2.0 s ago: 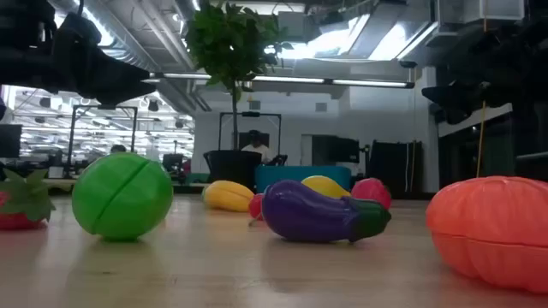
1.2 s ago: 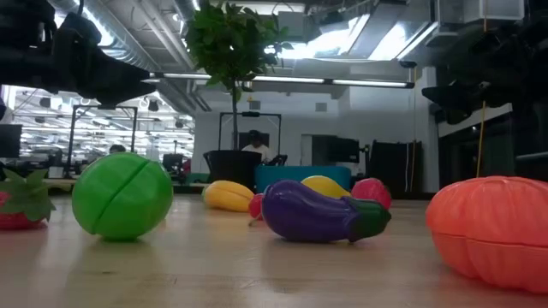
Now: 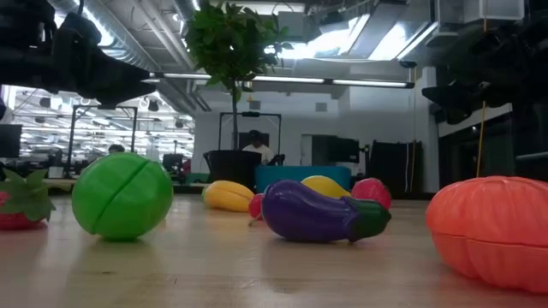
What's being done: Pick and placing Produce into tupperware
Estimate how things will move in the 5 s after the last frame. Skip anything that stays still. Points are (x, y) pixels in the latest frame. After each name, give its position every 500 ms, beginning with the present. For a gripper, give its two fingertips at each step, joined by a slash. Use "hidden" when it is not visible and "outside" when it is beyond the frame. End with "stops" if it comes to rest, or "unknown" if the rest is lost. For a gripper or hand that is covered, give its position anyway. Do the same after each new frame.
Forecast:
robot's left gripper: (155, 90)/(148, 78) (155, 90)/(148, 78) (155, 90)/(148, 78) (155, 90)/(148, 78) (155, 90)/(148, 78) (155, 90)/(148, 78) (155, 91)/(149, 77) (156, 78)/(149, 60) (173, 78)/(164, 59) (208, 79)/(201, 64) (206, 94)/(199, 83)
robot's right gripper: (450, 68)/(423, 93) (450, 68)/(423, 93) (450, 68)/(423, 93) (450, 68)/(423, 93) (450, 68)/(422, 91) (443, 70)/(419, 90) (441, 65)/(417, 86) (437, 61)/(416, 85) (432, 66)/(412, 89) (423, 53)/(402, 75) (399, 81)/(379, 96)

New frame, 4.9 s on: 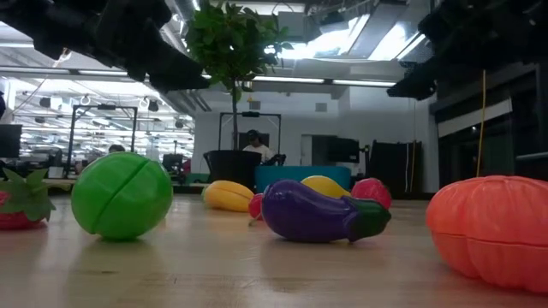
small red toy fruit: hidden hidden hidden hidden hidden hidden hidden hidden (335, 160) (335, 146) (356, 110)
robot's left gripper: (209, 87)/(202, 75) (197, 116)/(193, 112) (199, 145)/(195, 145) (200, 143)/(196, 143) (200, 143)/(196, 144) (200, 143)/(196, 144) (200, 143)/(196, 144) (200, 143)/(196, 144) (203, 140)/(199, 140) (203, 139)/(199, 140) (206, 135)/(203, 134)
robot's right gripper: (407, 77)/(385, 93) (374, 128)/(361, 131) (371, 158)/(361, 160) (364, 183)/(356, 182) (362, 200)/(355, 198) (359, 210)/(352, 208) (356, 209)/(352, 208) (354, 207)/(350, 206) (338, 171)/(336, 171) (330, 154)/(329, 155) (351, 105)/(350, 108)

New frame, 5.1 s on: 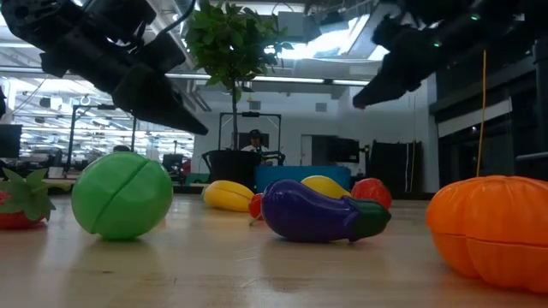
small red toy fruit: (361, 102) (375, 90) (374, 91) (350, 110) (335, 116) (327, 126) (328, 129) (333, 133) (330, 156) hidden hidden
robot's left gripper: (207, 133)/(205, 132) (213, 124)/(212, 121) (216, 122)/(217, 117) (215, 125)/(219, 122) stops
robot's right gripper: (355, 101)/(354, 104) (370, 85)/(367, 90) (369, 87)/(366, 92) (341, 109)/(342, 111) (330, 118)/(333, 119) (320, 134)/(322, 135) (323, 131)/(324, 132) (328, 129)/(328, 131) (327, 161)/(327, 163) (328, 171)/(328, 172) (331, 177)/(331, 178)

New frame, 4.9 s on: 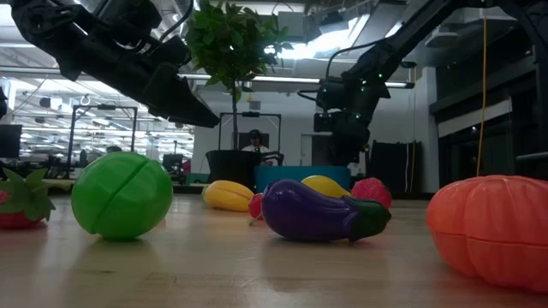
robot's left gripper: (215, 126)/(218, 124) (215, 126)/(218, 124) (216, 121)/(219, 118) (202, 83)/(203, 73) (182, 91)/(179, 80) (179, 96)/(176, 85) (179, 97)/(176, 85) (179, 97)/(176, 85) (176, 104)/(173, 94) (172, 113)/(168, 105) (172, 114)/(168, 106)
robot's right gripper: (331, 177)/(330, 178) (331, 177)/(330, 178) (333, 144)/(332, 149) (358, 109)/(356, 114) (384, 70)/(376, 79) (383, 84)/(375, 92) (376, 76)/(370, 87) (357, 87)/(348, 100) (375, 85)/(358, 103) (374, 111)/(351, 121) (384, 144)/(359, 149)

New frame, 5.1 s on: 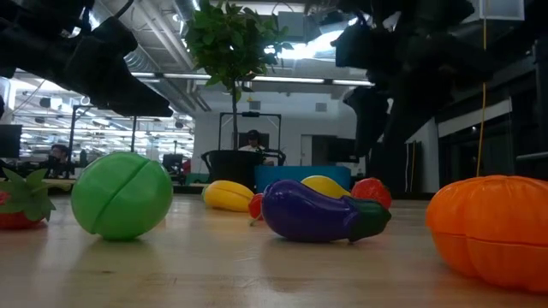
red toy strawberry: (371, 196) (375, 197) (376, 197) (375, 197) (374, 197) (374, 184) (377, 156) (382, 131) (393, 116) (401, 103) (400, 97)
robot's right gripper: (385, 153)/(359, 157) (383, 187)/(355, 184) (382, 191)/(355, 187) (381, 206)/(355, 200) (382, 214)/(356, 207) (381, 213)/(363, 209) (385, 186)/(369, 185) (391, 137)/(382, 136) (397, 128)/(394, 131) (394, 108)/(389, 116) (410, 88)/(396, 100)

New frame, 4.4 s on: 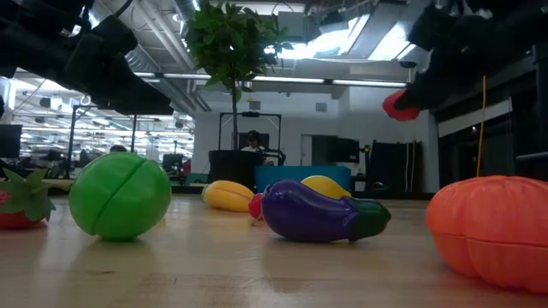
red toy strawberry: (402, 104) (400, 99) (399, 93) (393, 92) (365, 108) (338, 124) (319, 140) (310, 158) (311, 164) stops
robot's right gripper: (394, 107)/(388, 114) (404, 88)/(393, 99) (406, 84)/(393, 96) (384, 87)/(381, 97) (366, 98)/(368, 105) (325, 125)/(329, 129) (308, 146)/(308, 151) (300, 163)/(300, 166) (302, 170)/(303, 174) stops

